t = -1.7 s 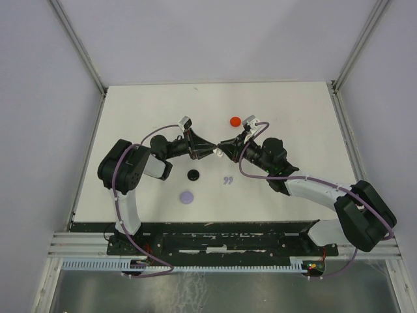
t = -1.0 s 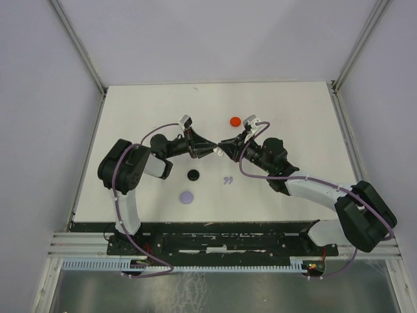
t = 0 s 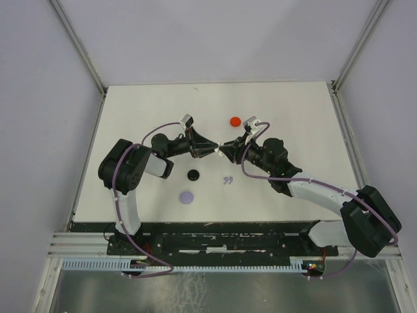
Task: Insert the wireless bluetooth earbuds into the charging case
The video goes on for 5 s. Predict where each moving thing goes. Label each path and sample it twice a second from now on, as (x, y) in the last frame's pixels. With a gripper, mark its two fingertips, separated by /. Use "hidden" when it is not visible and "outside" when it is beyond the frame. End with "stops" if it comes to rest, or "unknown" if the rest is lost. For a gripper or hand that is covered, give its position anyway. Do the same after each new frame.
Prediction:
white charging case: (220, 149) (220, 147) (217, 144) (214, 146) (212, 147) (214, 143) (218, 133) (216, 127) (212, 126) stops
robot's left gripper: (218, 147)/(218, 145) (218, 146)/(217, 144) (214, 142)/(214, 139) (211, 144)/(210, 141) (210, 148)/(209, 145) (212, 145)/(211, 142) (218, 130)/(218, 127) (211, 129)/(213, 126) (198, 129)/(204, 121) (173, 147)/(180, 140) (165, 145)/(172, 138)
robot's right gripper: (220, 148)/(224, 144) (226, 143)/(238, 136) (223, 157)/(240, 145) (215, 162)/(231, 150) (213, 152)/(231, 141) (224, 143)/(244, 135) (249, 139)/(271, 135) (246, 145)/(267, 140) (229, 155)/(248, 148) (203, 170)/(219, 160) (200, 178)/(214, 166)

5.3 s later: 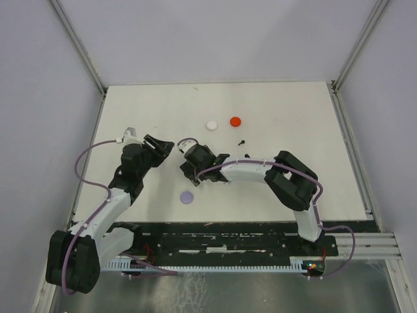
robot's left gripper: (165, 150)/(172, 143) (158, 153)/(166, 145) (150, 157)/(160, 147) (149, 158)/(159, 148) (150, 158)/(160, 148) (150, 158)/(160, 148) (151, 159)/(160, 149) (156, 160)/(165, 150) (159, 160)/(168, 151) stops
robot's right gripper: (195, 177)/(210, 165) (186, 173)/(199, 160) (183, 171)/(196, 158) (190, 171)/(200, 157) (189, 171)/(198, 157) (187, 165)/(197, 152) (189, 160)/(200, 147) (193, 165)/(204, 151) (195, 169)/(205, 156) (194, 168)/(203, 156) (195, 164)/(201, 157)

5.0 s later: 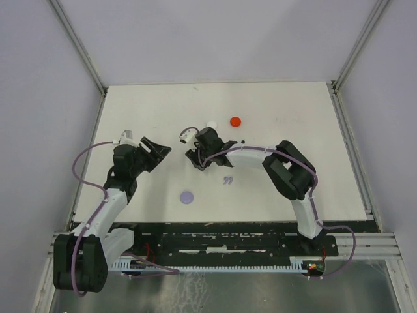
black charging case: (197, 160) (204, 153) stops
robot's left gripper: (161, 157)/(170, 149) (178, 156)/(183, 150) (190, 158)/(194, 154) (197, 156)/(200, 153) (200, 157)/(203, 154) (202, 156)/(204, 154) (203, 157)/(204, 155) (203, 156)/(204, 155) stops
robot's right gripper: (196, 165)/(202, 157) (202, 157)/(207, 149) (204, 162)/(209, 153) (204, 164)/(209, 155) (204, 165)/(209, 156) (204, 165)/(209, 156) (204, 166)/(208, 156) (204, 165)/(209, 156) (204, 160)/(217, 144) (209, 153)/(225, 140) (209, 153)/(226, 141)

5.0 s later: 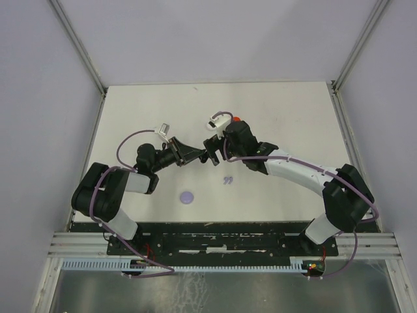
black charging case: (204, 156) (200, 152) (199, 152) (199, 154) (199, 155) (199, 155) (199, 155) (200, 154) (208, 151) (213, 149) (215, 149)
black earbud: hidden hidden (248, 156) (248, 156) (248, 156) (248, 156) (249, 156) (247, 153) (235, 137) (220, 144) (219, 144)
robot's left gripper: (203, 153)/(204, 152) (196, 148)/(197, 146) (196, 150)/(196, 148) (197, 151)/(196, 149) (197, 151)/(196, 149) (197, 151)/(196, 149) (197, 151)/(196, 149) (197, 151)/(197, 149) (205, 147)/(205, 144) (210, 145)/(209, 143) (213, 145)/(213, 142)
robot's right gripper: (209, 154)/(226, 141) (229, 150)/(249, 141) (241, 151)/(254, 146) (244, 154)/(253, 150) (244, 156)/(251, 153) (245, 155)/(251, 153) (246, 156)/(249, 154) (246, 152)/(248, 152) (233, 136)/(236, 135) (218, 144)/(220, 141) (217, 144)/(219, 142)

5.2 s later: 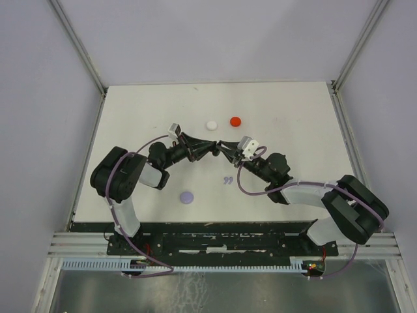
robot's right gripper: (216, 145)/(218, 143) (216, 147)/(217, 144) (216, 147)/(217, 145) (216, 147)/(217, 145) (216, 148)/(218, 146) (216, 149)/(223, 138) (229, 131)/(244, 125) (229, 149)/(242, 142) (218, 151)/(231, 143) (216, 151)/(228, 143) (215, 150)/(227, 142)

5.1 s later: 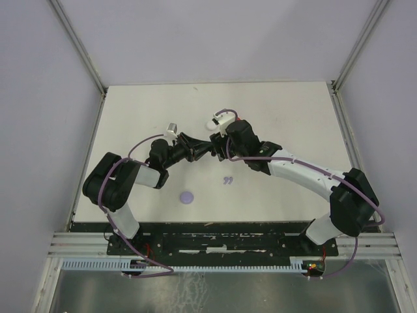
robot's right gripper: (215, 149)/(227, 142) (216, 148)/(228, 141) (214, 147)/(227, 140) (214, 146)/(226, 138) (214, 139)/(228, 131) (228, 141)/(243, 135) (239, 144)/(252, 141) (226, 138)/(238, 135) (221, 142)/(234, 140) stops

